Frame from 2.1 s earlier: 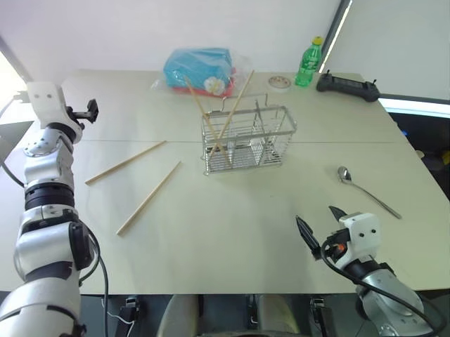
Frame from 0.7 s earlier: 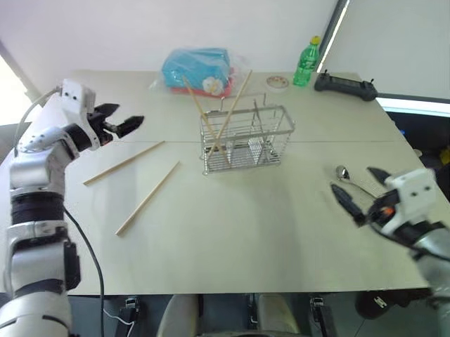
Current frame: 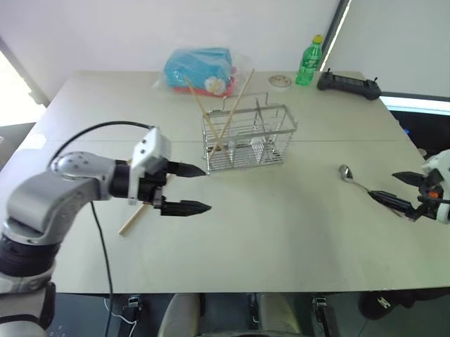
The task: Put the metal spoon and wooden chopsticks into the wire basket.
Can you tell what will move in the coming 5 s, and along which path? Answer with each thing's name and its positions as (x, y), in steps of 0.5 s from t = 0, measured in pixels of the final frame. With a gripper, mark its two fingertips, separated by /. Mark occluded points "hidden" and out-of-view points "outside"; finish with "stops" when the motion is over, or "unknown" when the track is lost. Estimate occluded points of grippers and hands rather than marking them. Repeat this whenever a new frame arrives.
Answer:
metal spoon: (367, 191) (367, 191) (368, 188) (370, 185) (371, 181) (356, 185) (337, 189) (312, 175) (294, 151) (276, 127) (270, 123)
left gripper: (207, 173)/(212, 207) (219, 164)/(226, 199) (217, 158)/(226, 192) (215, 152)/(225, 185) (214, 145)/(225, 179) (209, 137)/(221, 171) (205, 131)/(218, 164) (202, 121)/(216, 154) (201, 112)/(216, 146) (200, 104)/(217, 137) (190, 100)/(205, 131)
right gripper: (368, 192)/(392, 175) (345, 197)/(361, 178) (344, 197)/(359, 178) (346, 191)/(362, 172) (347, 184)/(365, 166) (338, 186)/(350, 173) (325, 188)/(330, 181) (303, 170)/(307, 166) (282, 136)/(296, 131) (262, 101)/(284, 95) (276, 100)/(302, 89)

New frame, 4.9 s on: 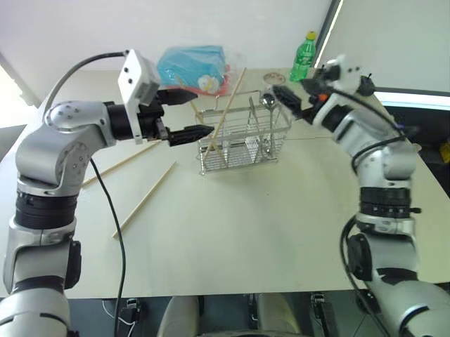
wooden chopstick: (148, 198) (148, 198) (148, 198) (148, 198) (148, 198) (141, 184) (131, 148) (162, 98) (203, 72) (229, 88) (232, 116)
left gripper: (198, 95)/(214, 128) (157, 116)/(169, 143) (160, 143)/(176, 161) (163, 156)/(175, 167) (166, 169)/(172, 173) (167, 166)/(170, 168) (142, 114)/(143, 117) (164, 57)/(166, 60) (206, 24)/(209, 27) (229, 39)/(239, 44) (197, 42)/(229, 53)
right gripper: (272, 86)/(300, 81) (290, 155)/(307, 124) (283, 172)/(307, 147) (278, 191)/(301, 165) (271, 216)/(291, 187) (271, 213)/(291, 184) (273, 214)/(291, 185) (276, 211)/(295, 183) (278, 206)/(298, 181) (279, 199)/(300, 175) (280, 194)/(300, 170)

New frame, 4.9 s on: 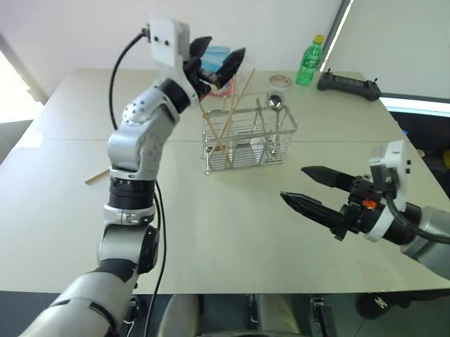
left gripper: (212, 37)/(245, 48) (136, 60)/(162, 74) (137, 99)/(160, 112) (138, 138)/(158, 150) (141, 147)/(156, 157) (146, 150)/(153, 155) (146, 151)/(150, 155) (142, 145)/(155, 157) (130, 134)/(148, 147) (125, 135)/(140, 146) (131, 144)/(140, 151)
right gripper: (281, 193)/(301, 169) (277, 196)/(297, 173) (283, 194)/(303, 171) (289, 192)/(310, 170) (293, 193)/(315, 171) (298, 191)/(321, 170) (296, 187)/(319, 168) (292, 185)/(315, 166) stops

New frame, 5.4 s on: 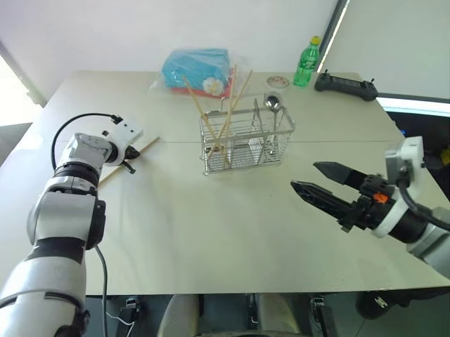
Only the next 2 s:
wooden chopstick: (124, 164) (136, 59) (198, 37) (222, 65) (221, 107)
left gripper: (136, 151)/(140, 154) (129, 30)/(133, 31) (196, 0)/(200, 0) (223, 45)/(227, 46) (221, 65)/(244, 68)

